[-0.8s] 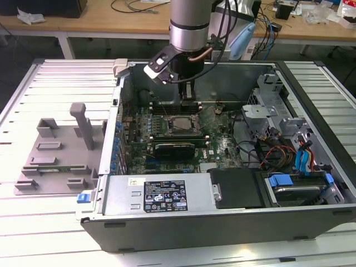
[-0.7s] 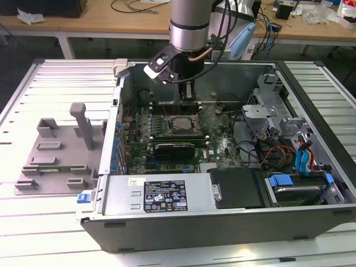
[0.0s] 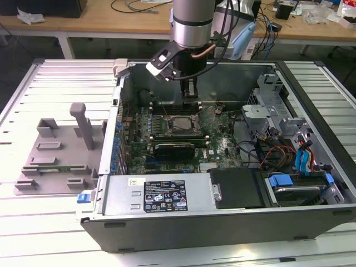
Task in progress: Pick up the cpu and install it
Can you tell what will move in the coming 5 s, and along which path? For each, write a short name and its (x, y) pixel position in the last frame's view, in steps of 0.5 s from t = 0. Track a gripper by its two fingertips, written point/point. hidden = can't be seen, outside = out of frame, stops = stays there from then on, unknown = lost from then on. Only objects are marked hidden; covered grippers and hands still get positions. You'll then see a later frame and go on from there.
gripper: (187, 109)/(187, 109) (189, 108)/(189, 108) (190, 108)/(190, 108) (193, 108)/(193, 108) (196, 108)/(196, 107) (200, 108)/(200, 107) (206, 107)/(206, 107) (213, 107)/(213, 107) (219, 107)/(219, 107) (222, 109)/(222, 108) (221, 111)/(221, 111)

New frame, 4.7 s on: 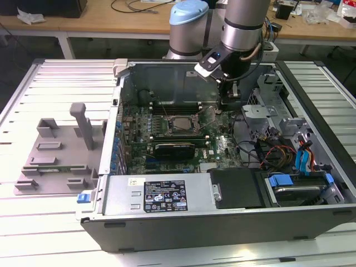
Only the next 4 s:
metal CPU socket retention bracket: (206, 117) (205, 117) (205, 117) (204, 116) (203, 116) (197, 115) (188, 118) (183, 123) (183, 123)
gripper: (222, 110)/(222, 109) (221, 112)/(221, 112) (220, 113)/(220, 113) (217, 113)/(217, 113) (212, 113)/(212, 113) (204, 113)/(204, 113) (196, 114)/(196, 114) stops

